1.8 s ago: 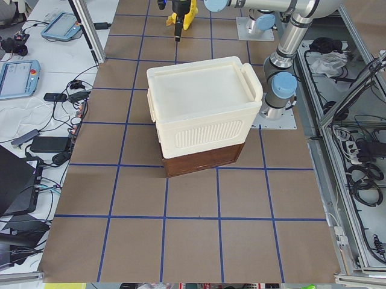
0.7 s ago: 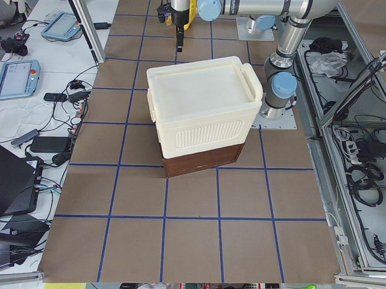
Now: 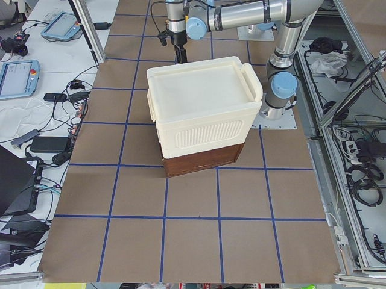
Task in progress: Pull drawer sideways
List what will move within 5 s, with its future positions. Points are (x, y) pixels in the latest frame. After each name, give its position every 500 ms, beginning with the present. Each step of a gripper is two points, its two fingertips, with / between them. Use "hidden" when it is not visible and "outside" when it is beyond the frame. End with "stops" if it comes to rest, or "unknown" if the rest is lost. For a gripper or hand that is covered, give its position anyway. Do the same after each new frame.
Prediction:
black robot gripper: (184, 68)/(182, 64) (185, 76)/(181, 72) (185, 83)/(181, 80) (184, 90)/(179, 86) (184, 94)/(179, 90) stops

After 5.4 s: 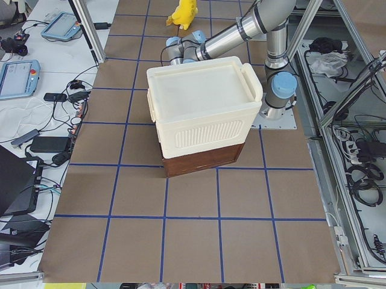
black robot gripper: (183, 96)/(179, 92) (183, 95)/(178, 92) (182, 95)/(178, 92) (182, 94)/(178, 90) (182, 91)/(178, 87) (182, 88)/(178, 84) (181, 85)/(177, 81) (180, 82)/(176, 79) (180, 80)/(176, 76) (180, 78)/(177, 75) (179, 73)/(176, 70)

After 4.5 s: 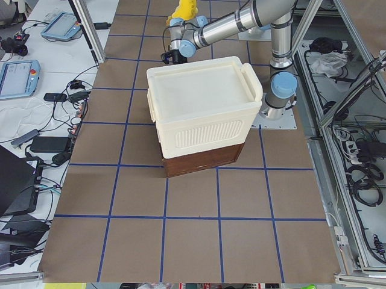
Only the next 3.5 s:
black robot gripper: (180, 79)/(177, 75) (179, 74)/(176, 70) (177, 69)/(176, 65) (176, 64)/(176, 60) (178, 57)/(178, 53) (180, 49)/(180, 46) (182, 46)/(182, 42) (183, 46)/(183, 43)

